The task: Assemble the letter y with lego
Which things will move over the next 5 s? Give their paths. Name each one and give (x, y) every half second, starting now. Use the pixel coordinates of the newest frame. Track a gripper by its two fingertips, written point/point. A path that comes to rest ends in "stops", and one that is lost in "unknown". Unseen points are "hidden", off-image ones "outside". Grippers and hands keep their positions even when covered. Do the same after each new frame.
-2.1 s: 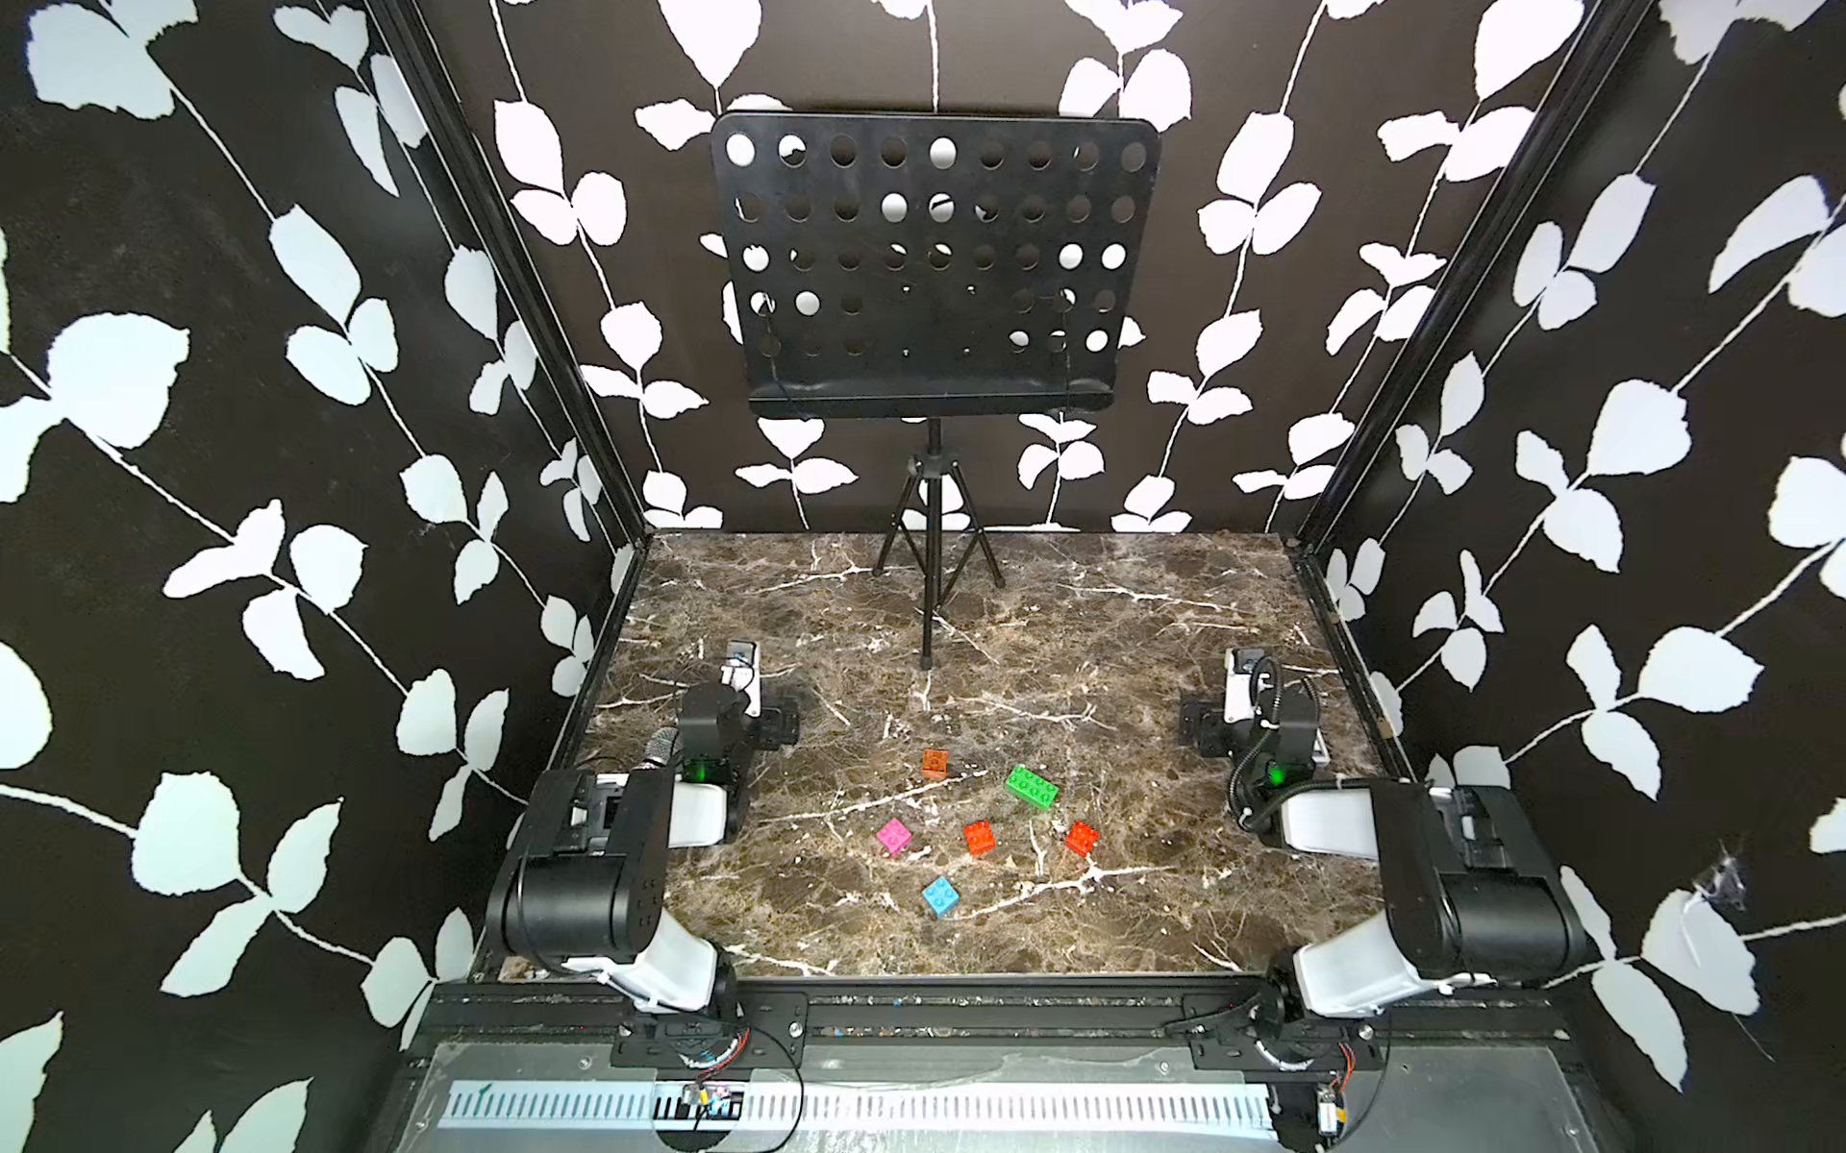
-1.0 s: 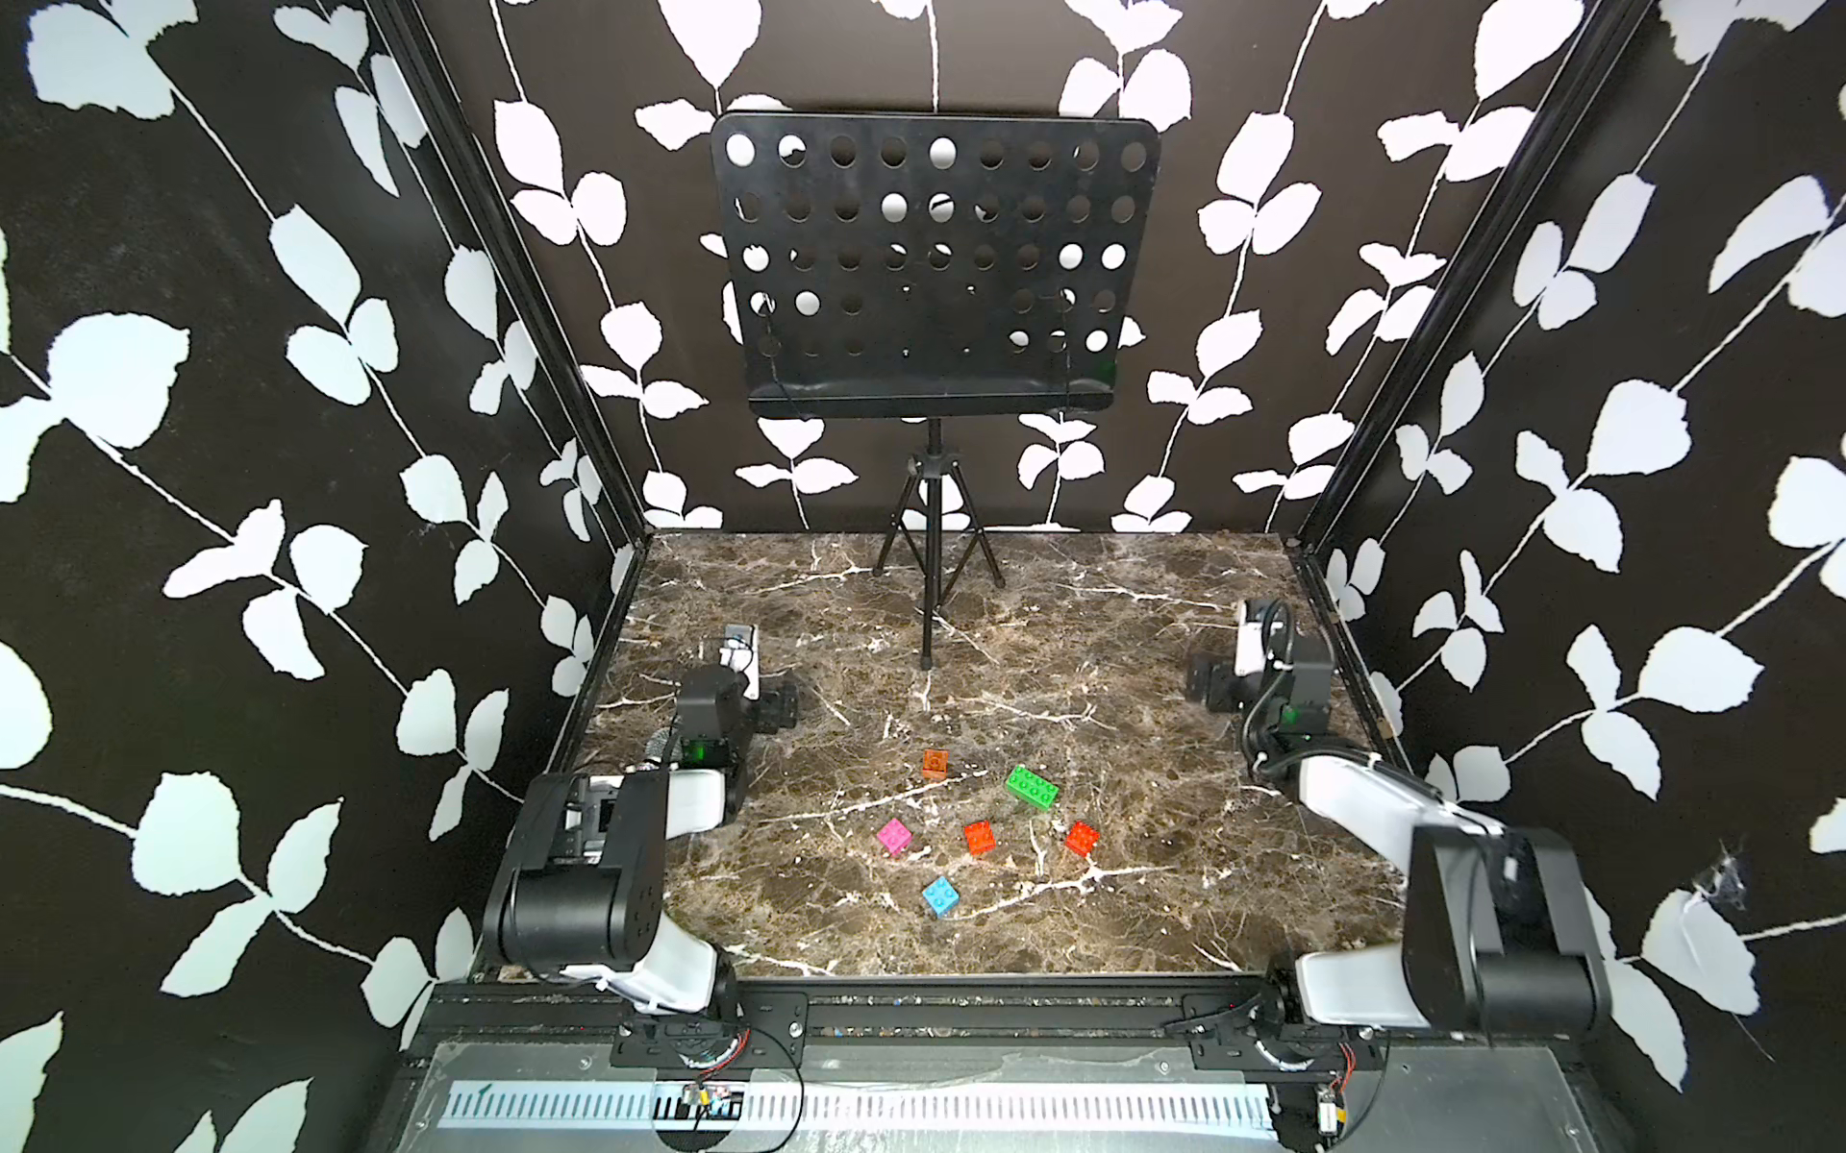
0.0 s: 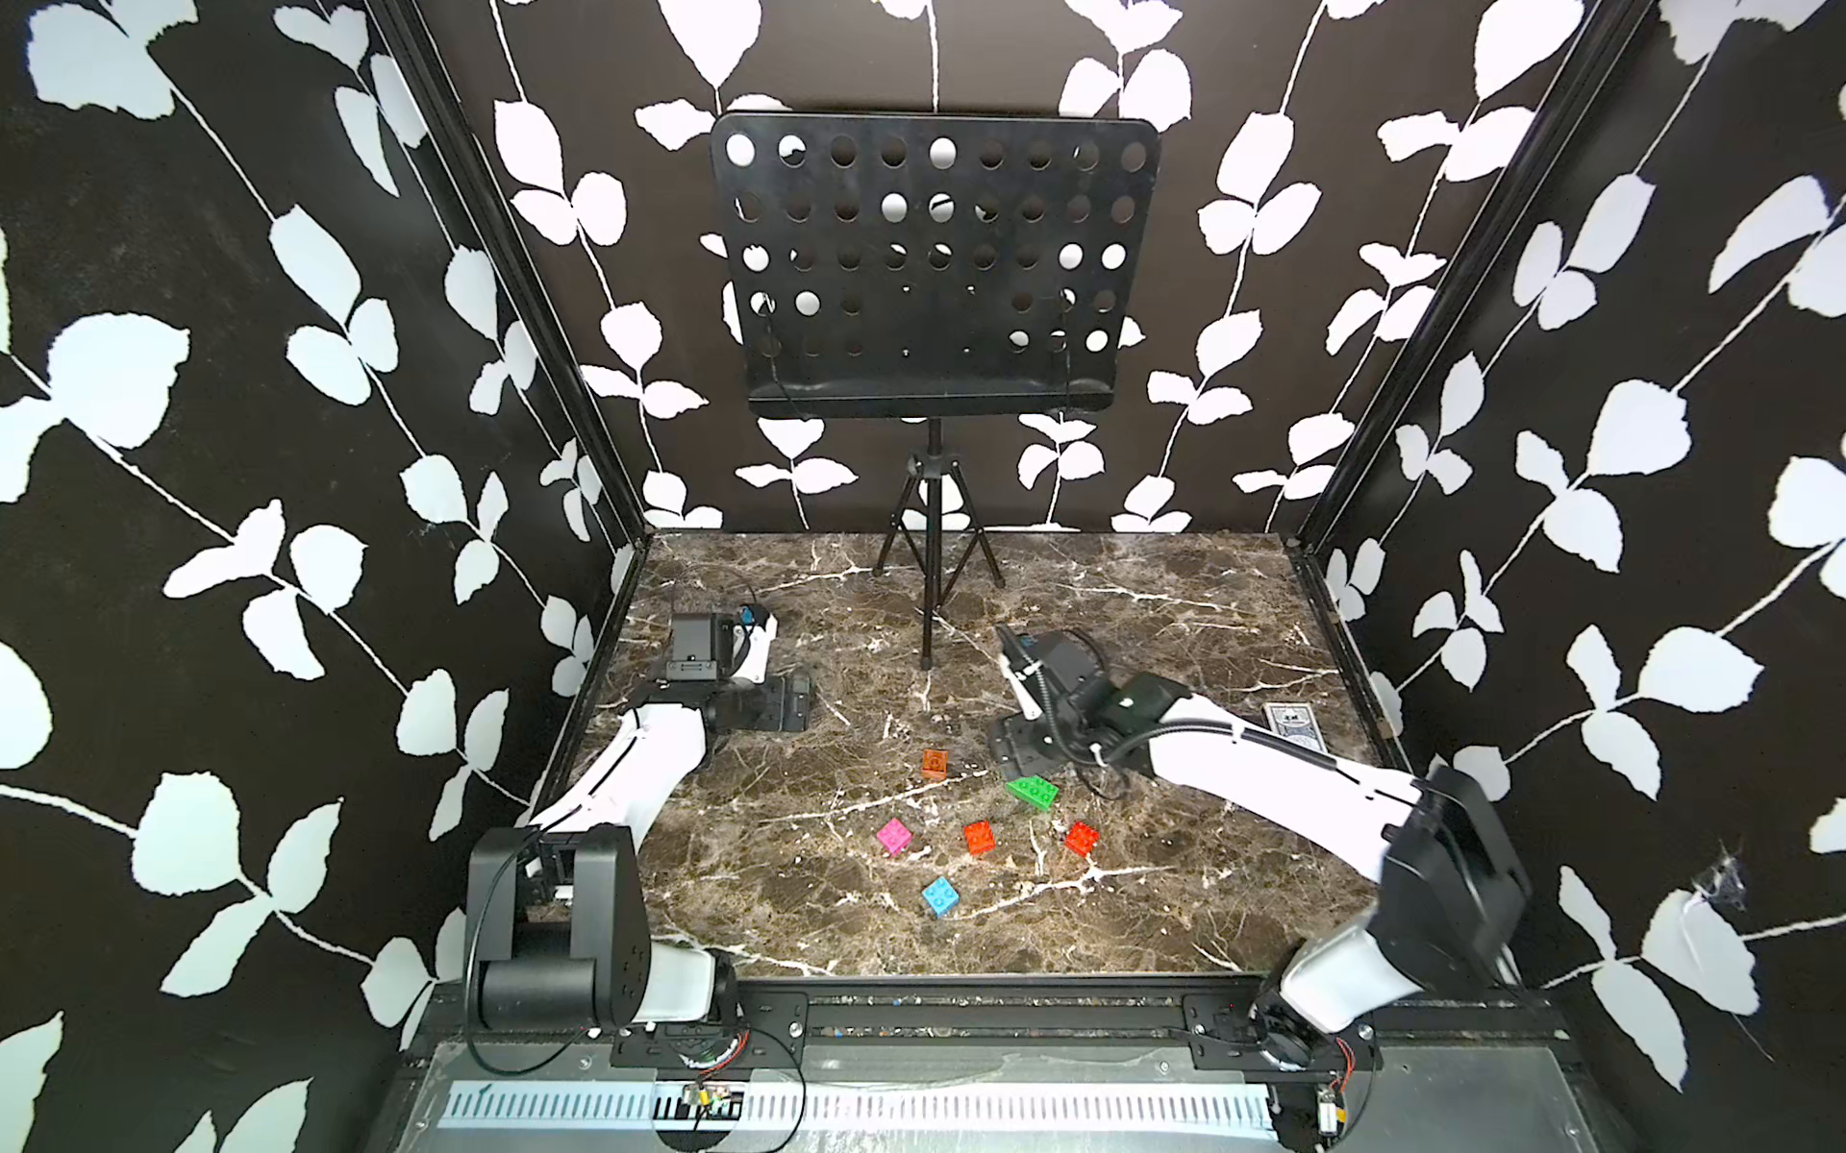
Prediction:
orange lego brick: (934, 761) (934, 761) hidden hidden hidden hidden hidden (952, 686) (934, 689) (924, 695) (923, 699)
left gripper: (813, 683)/(808, 721) (822, 700)/(809, 734) (826, 708)/(812, 740) (827, 711)/(813, 743) (828, 712)/(813, 744) (828, 713)/(813, 745) (828, 715)/(813, 747) (851, 692)/(825, 721) (912, 712)/(909, 744) (918, 693)/(919, 719) (923, 689)/(924, 711)
right gripper: (1010, 773)/(992, 741) (961, 773)/(940, 750) (953, 773)/(934, 753) (950, 773)/(932, 755) (946, 773)/(930, 755) (944, 772)/(930, 754) (946, 770)/(932, 752) (952, 698)/(949, 677) (932, 698)/(932, 677) (925, 698)/(923, 677) (962, 692)/(959, 673)

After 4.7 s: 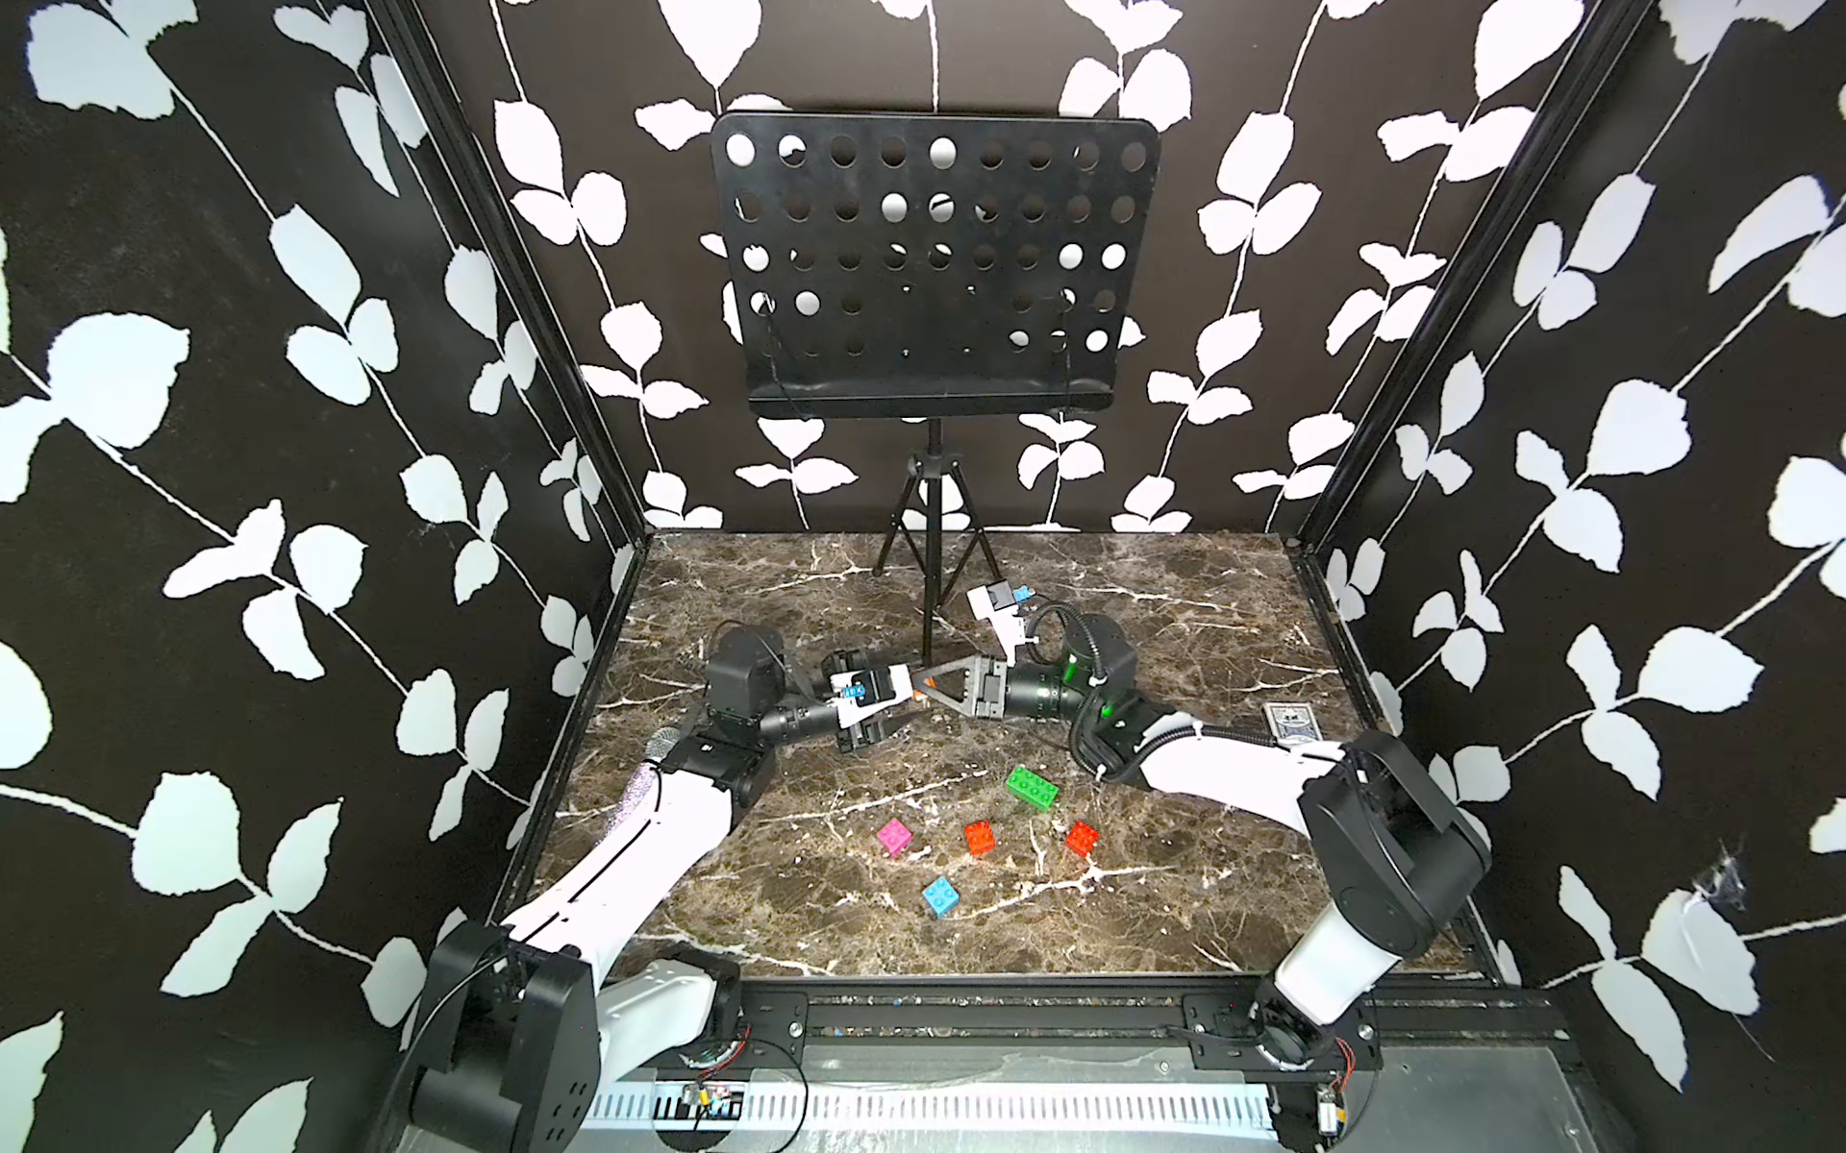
orange lego brick: (920, 698) (925, 701) (929, 703) hidden hidden (949, 767) stops
red lego brick: (978, 836) (978, 836) (978, 836) (978, 836) (978, 836) (978, 836) (978, 836) (978, 836) (973, 831) (966, 793) (962, 756)
left gripper: (920, 686)/(923, 709) (925, 691)/(925, 712) (930, 704)/(925, 722) (949, 747)/(932, 761) (958, 761)/(937, 773) (923, 703)/(897, 726) (876, 712)/(856, 737) (855, 713)/(838, 739) (852, 714)/(835, 738) stops
right gripper: (923, 698)/(920, 677) (989, 688)/(986, 669) (1051, 691)/(1048, 674) (1090, 735)/(1090, 718) (1093, 749)/(1093, 732) (1070, 764)/(1056, 741) (1027, 813)/(1014, 792) (996, 840)/(986, 820) (981, 841)/(973, 819) (976, 804)/(966, 783) (971, 767)/(962, 747)

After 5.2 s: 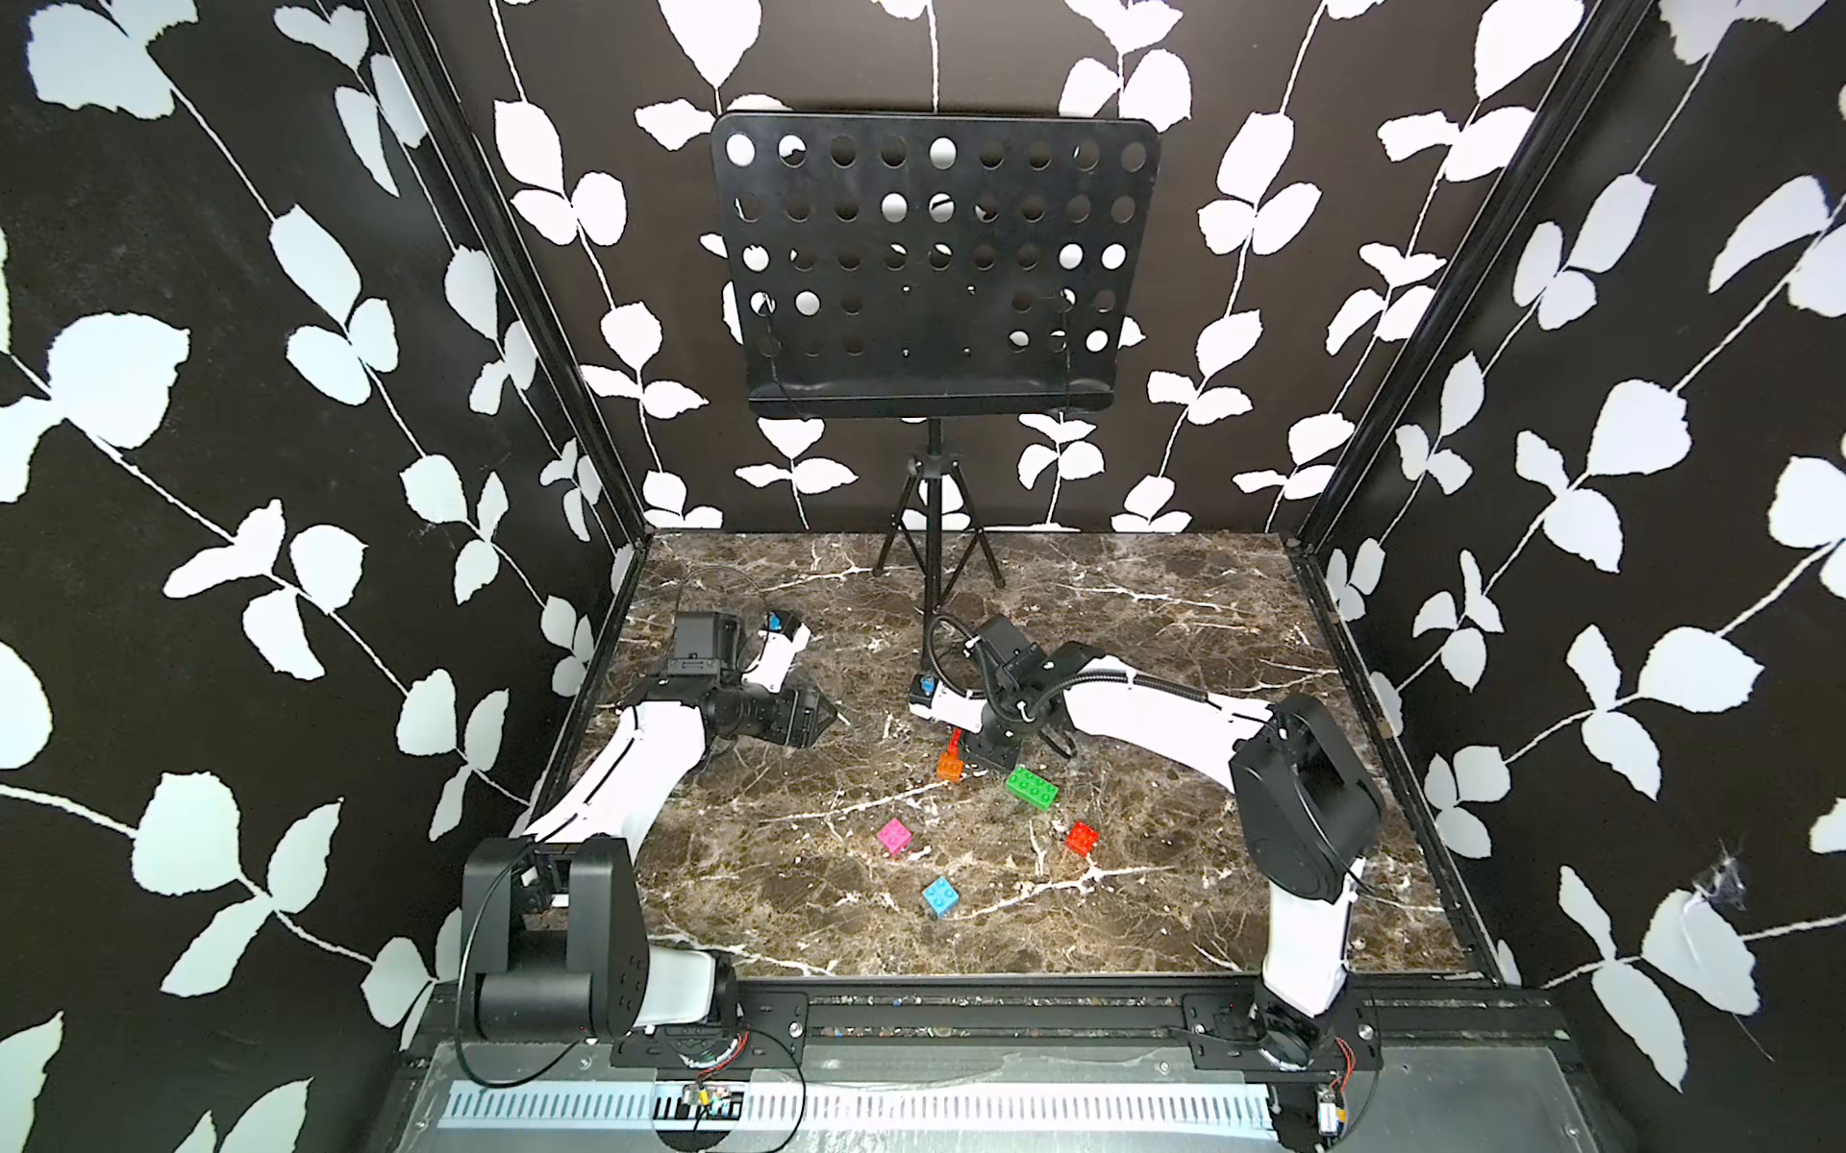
red lego brick: (960, 747) (958, 758) (958, 763) (958, 764) (958, 764) (960, 764) (978, 777) (985, 782) (981, 779) (983, 781) hidden
right gripper: (969, 758)/(960, 738) (966, 770)/(955, 749) (966, 774)/(955, 754) (966, 775)/(955, 755) (966, 775)/(957, 755) (969, 775)/(960, 755) (987, 787)/(978, 767) stops

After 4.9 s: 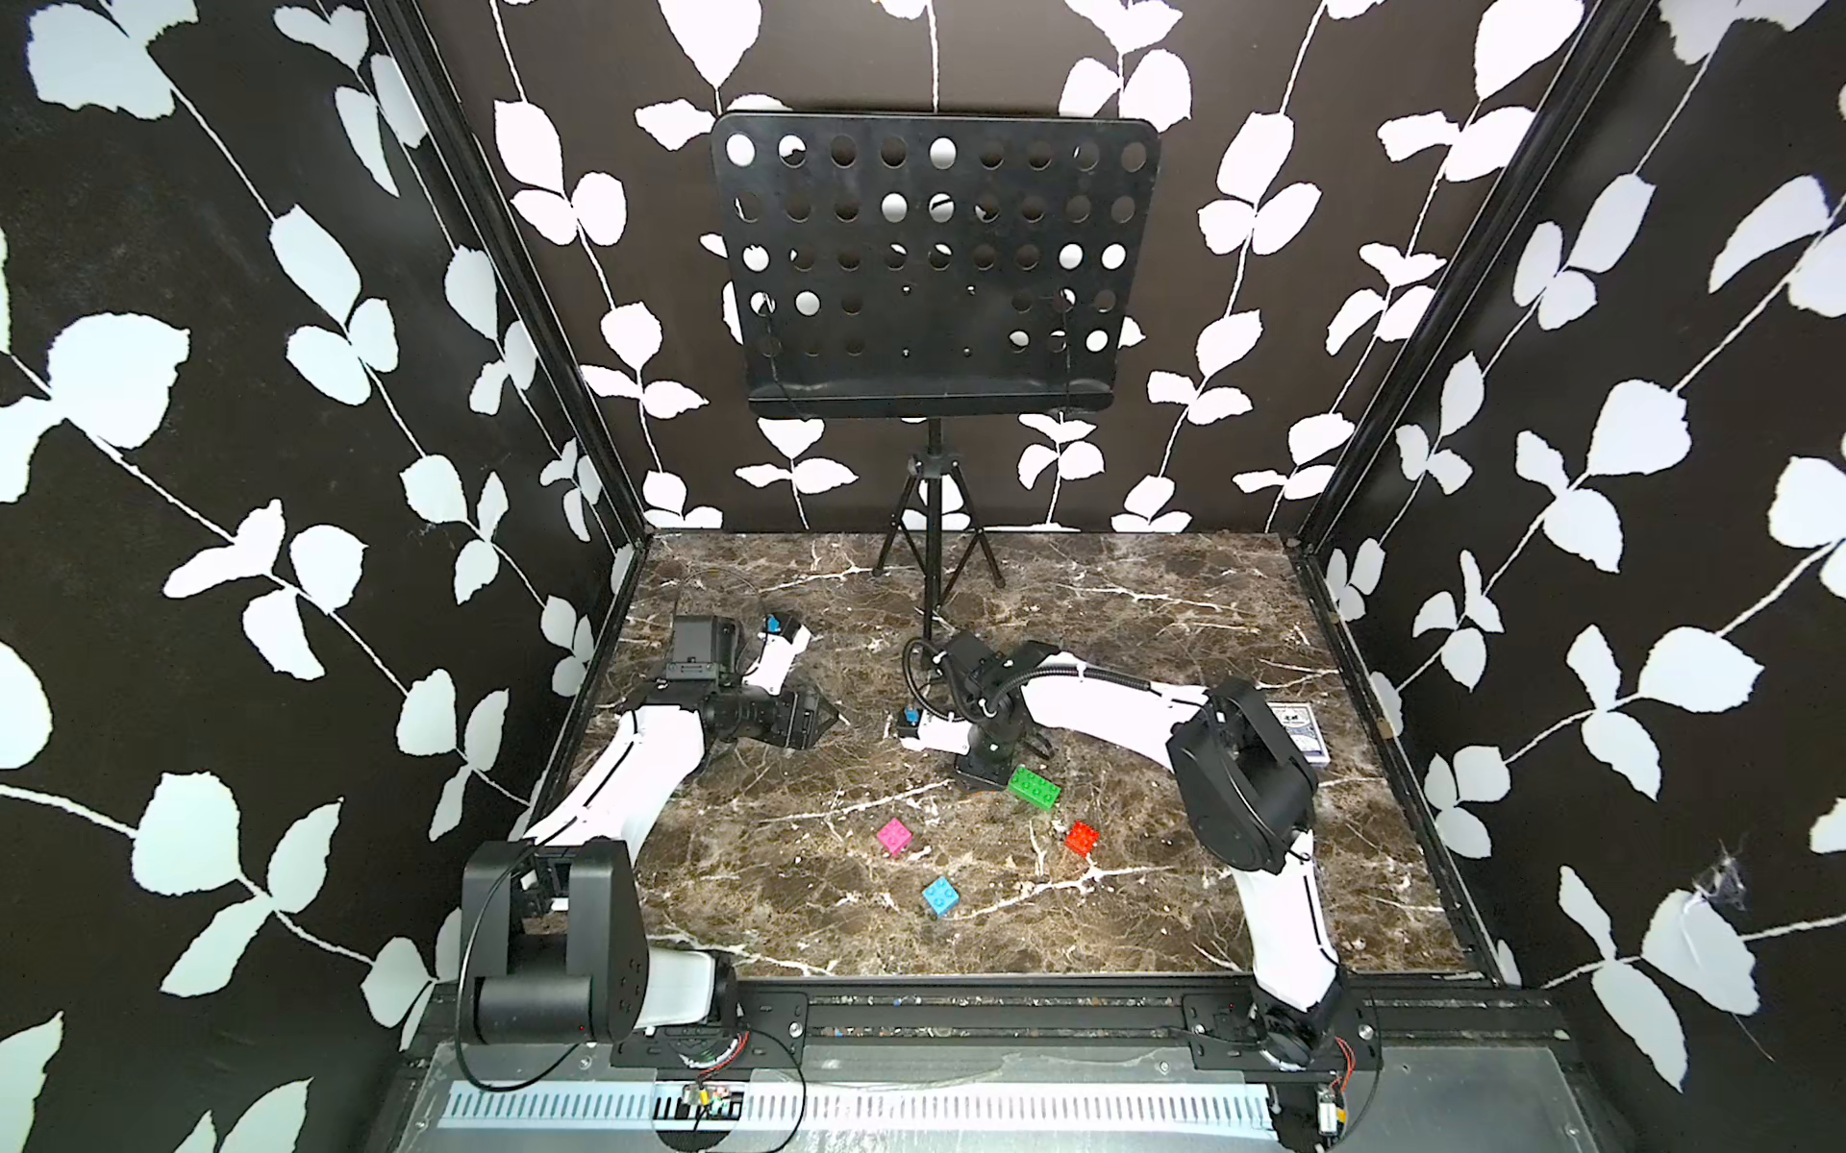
left gripper: (839, 712)/(822, 738) (839, 712)/(822, 738) (813, 703)/(808, 729) (811, 700)/(805, 726) (811, 700)/(805, 726) (811, 700)/(805, 726) (811, 700)/(805, 726) (812, 700)/(806, 726) (816, 698)/(811, 724) (862, 753)/(854, 779) (897, 808)/(877, 834)
right gripper: (981, 790)/(966, 770) (978, 790)/(966, 770) (949, 819)/(932, 801) (931, 823)/(910, 808) (926, 828)/(906, 813) (925, 830)/(905, 816) (924, 830)/(903, 816) (928, 830)/(908, 815) (937, 827)/(917, 813) (987, 823)/(971, 807) (1012, 827)/(998, 810)

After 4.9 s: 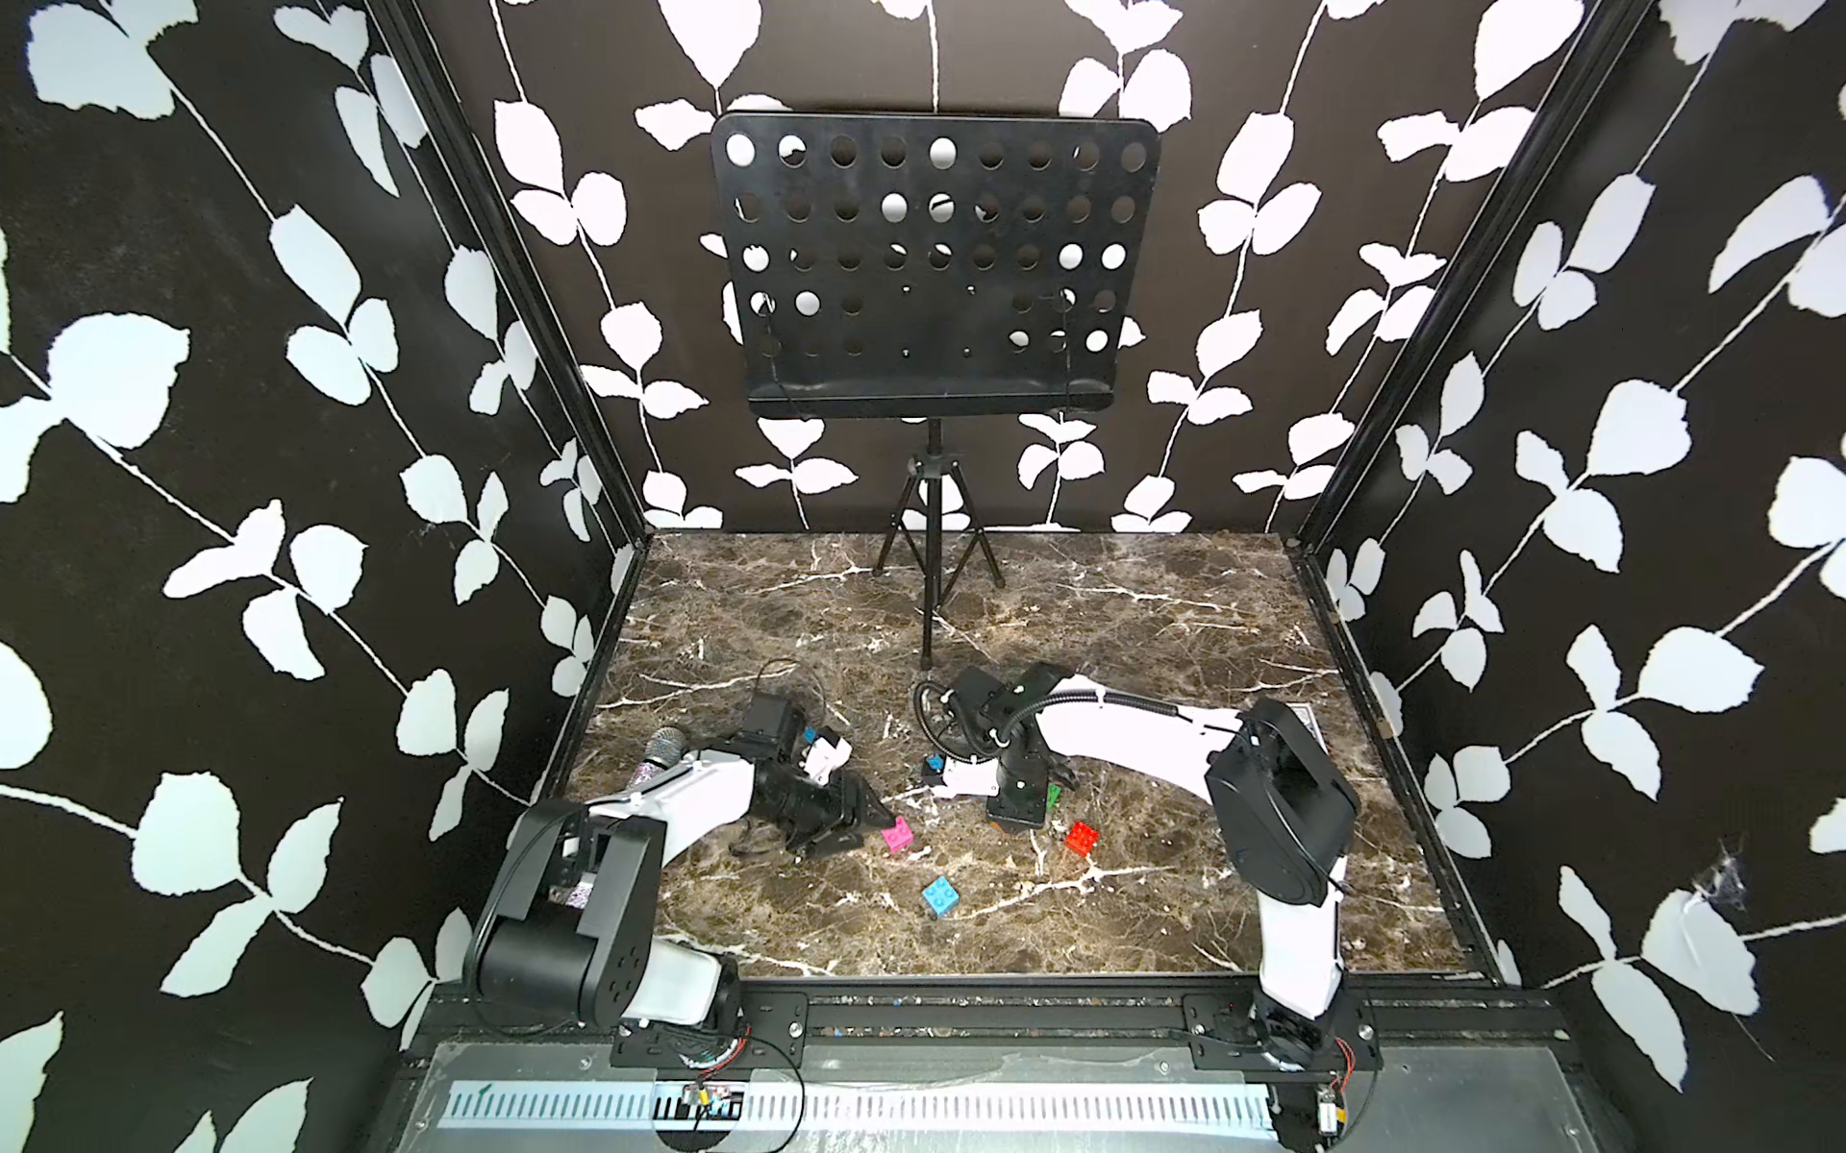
left gripper: (894, 816)/(874, 842) (909, 779)/(890, 803) (900, 748)/(885, 775) stops
right gripper: (1012, 827)/(998, 810) (1012, 825)/(996, 808) (997, 812)/(978, 797) (980, 801)/(959, 785) (975, 797)/(955, 780) (975, 796)/(955, 779) (978, 794)/(958, 777) (981, 791)/(960, 774) (984, 783)/(964, 766) (998, 770)/(978, 752) (1004, 773)/(984, 755)

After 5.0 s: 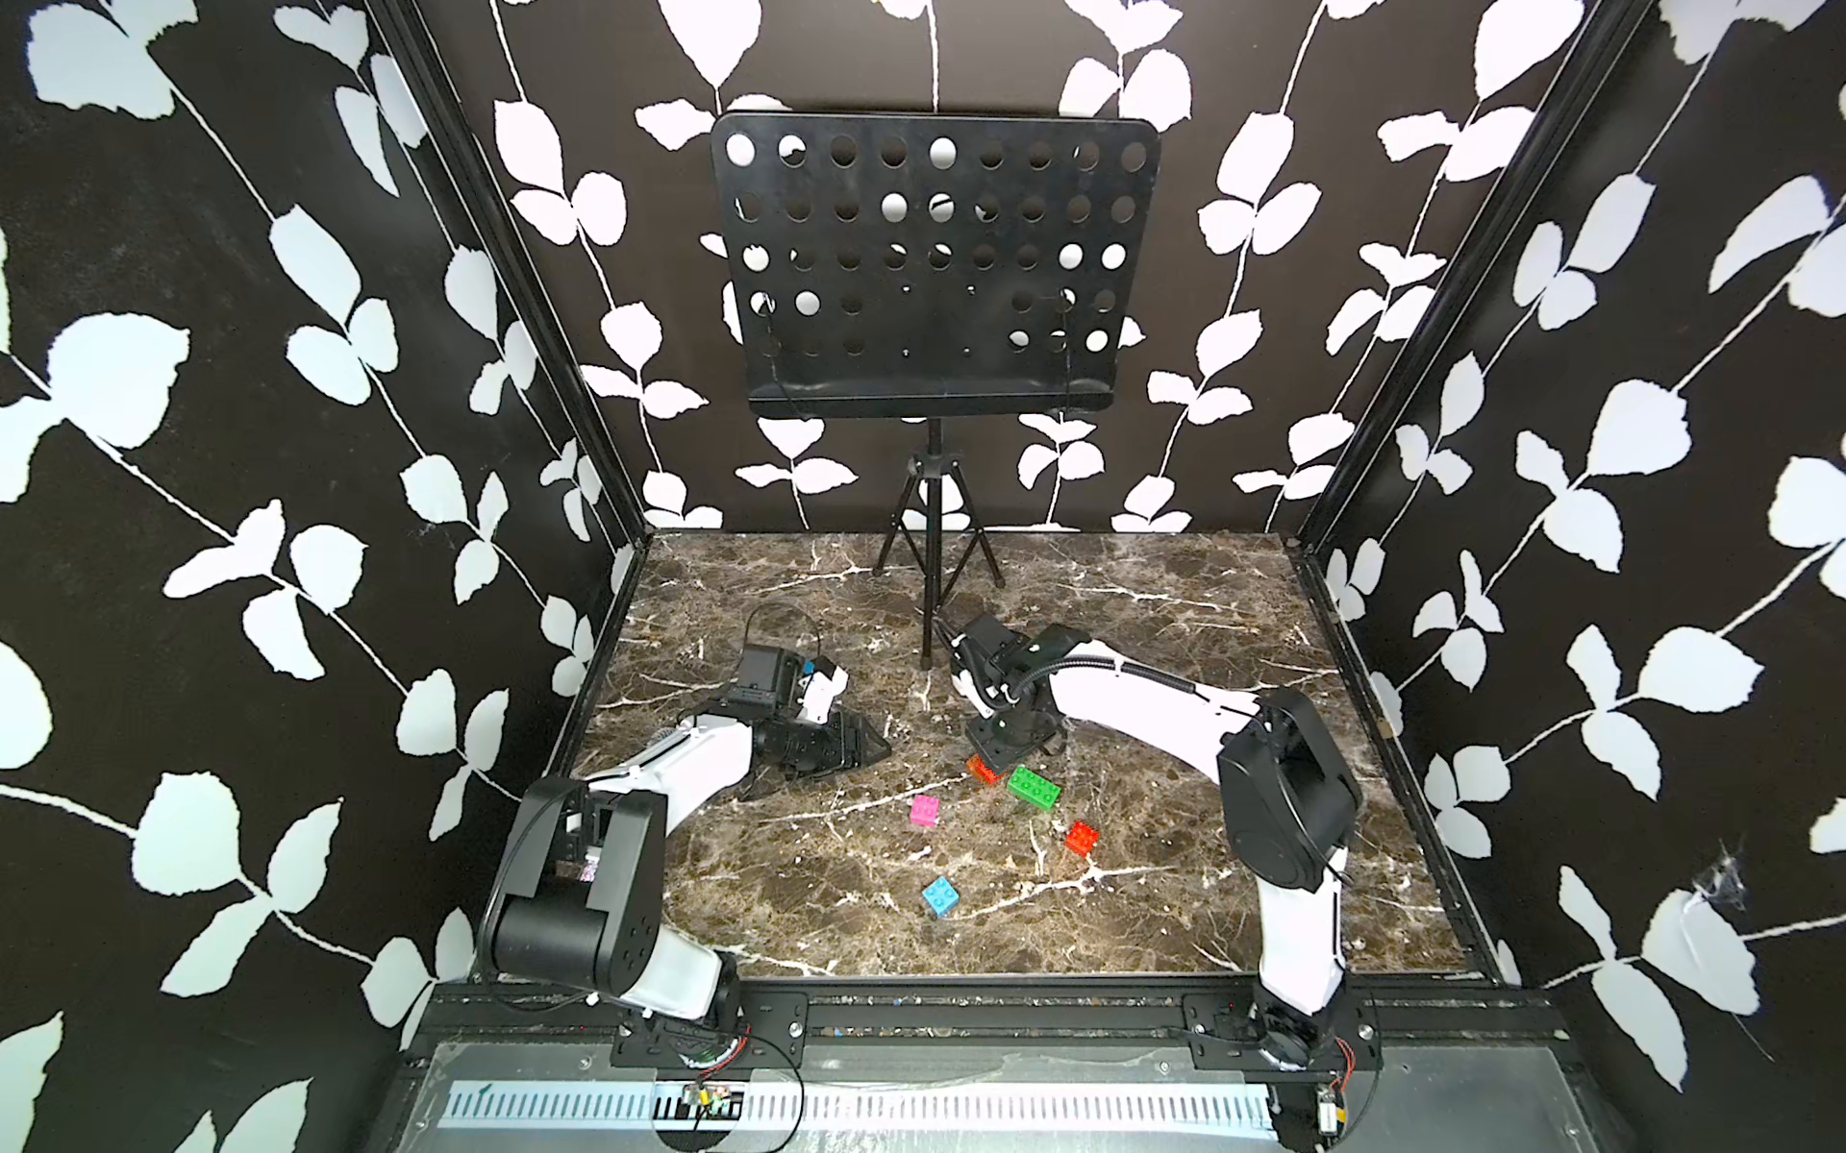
red lego brick: (984, 770) hidden (998, 770) (996, 772) (997, 774) (998, 775) (998, 770) (992, 766) (966, 775) hidden (955, 804)
left gripper: (891, 741)/(880, 761) (891, 741)/(880, 761) (891, 741)/(880, 761) (891, 741)/(880, 761) (889, 741)/(878, 761) (888, 741)/(877, 761) (883, 739)/(873, 760) (870, 734)/(862, 755) (843, 718)/(837, 742) stops
right gripper: (1004, 773)/(984, 755) (998, 778)/(978, 761) (995, 775)/(975, 758) (995, 780)/(975, 762) (993, 779)/(973, 762) (990, 780)/(970, 763) (989, 777)/(969, 760) (981, 777)/(961, 760) (948, 796)/(924, 783) (944, 811)/(918, 800) (940, 818)/(914, 809)

